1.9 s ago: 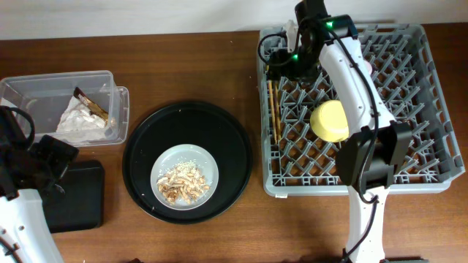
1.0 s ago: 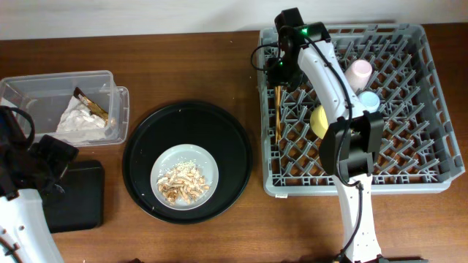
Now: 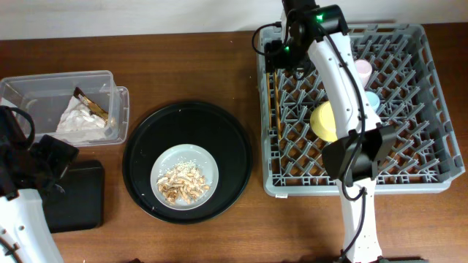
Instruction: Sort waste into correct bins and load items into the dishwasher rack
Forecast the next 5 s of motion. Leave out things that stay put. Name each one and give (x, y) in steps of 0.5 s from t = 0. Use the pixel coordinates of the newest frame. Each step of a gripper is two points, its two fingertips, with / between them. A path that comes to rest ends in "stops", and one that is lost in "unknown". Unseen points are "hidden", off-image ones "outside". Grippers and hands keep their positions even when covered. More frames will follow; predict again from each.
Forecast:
small grey plate: (184, 177) (184, 177) (184, 177) (184, 177) (180, 176) (159, 170) (86, 153) (64, 169) (37, 177) (59, 175) (106, 152)
pile of food scraps: (183, 183) (183, 183) (183, 183) (183, 183) (177, 182) (155, 177) (84, 163) (68, 187) (51, 203) stops
robot's left gripper: (38, 198)/(62, 155) (38, 198)/(62, 155) (154, 175)/(193, 158) (196, 159)/(228, 153) (209, 164)/(227, 160) (201, 163)/(201, 163) (99, 138)/(99, 138) (52, 139)/(52, 139) (10, 156)/(10, 156) (10, 154)/(10, 154) (160, 123)/(160, 123)
robot's right gripper: (267, 67)/(292, 66) (445, 55)/outside stops

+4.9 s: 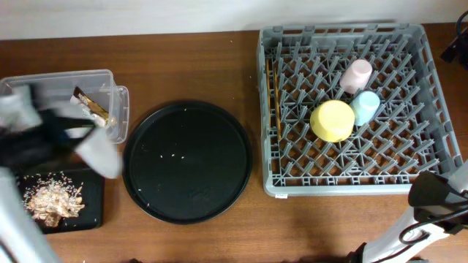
small grey plate: (97, 152) (142, 154) (186, 157) (195, 157) (195, 157) (194, 157) (198, 150) (234, 113) (269, 77) (283, 61) (282, 58)
robot's left gripper: (85, 122)/(85, 122) (211, 151)/(235, 150) (21, 135)/(50, 102) (6, 145)/(33, 110) stops
robot's right gripper: (446, 55)/outside (446, 55)/outside (440, 52)/outside (188, 117)/(218, 103) (168, 171)/(188, 157) (213, 152)/(235, 146) (231, 113)/(231, 113) (334, 55)/(335, 55) (275, 63)/(302, 67) (312, 57)/(312, 57) (288, 90)/(326, 89)

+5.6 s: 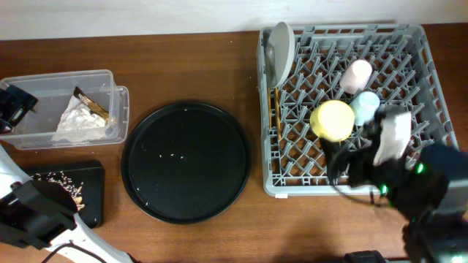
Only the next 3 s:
robot's left gripper: (6, 145)/(33, 110) (6, 145)/(33, 110) (6, 145)/(33, 110) (7, 131)/(43, 96) (104, 174)/(144, 162) (111, 169)/(152, 164) (111, 168)/(153, 165)
robot's right gripper: (321, 142)/(361, 130) (325, 160)/(361, 157) stops

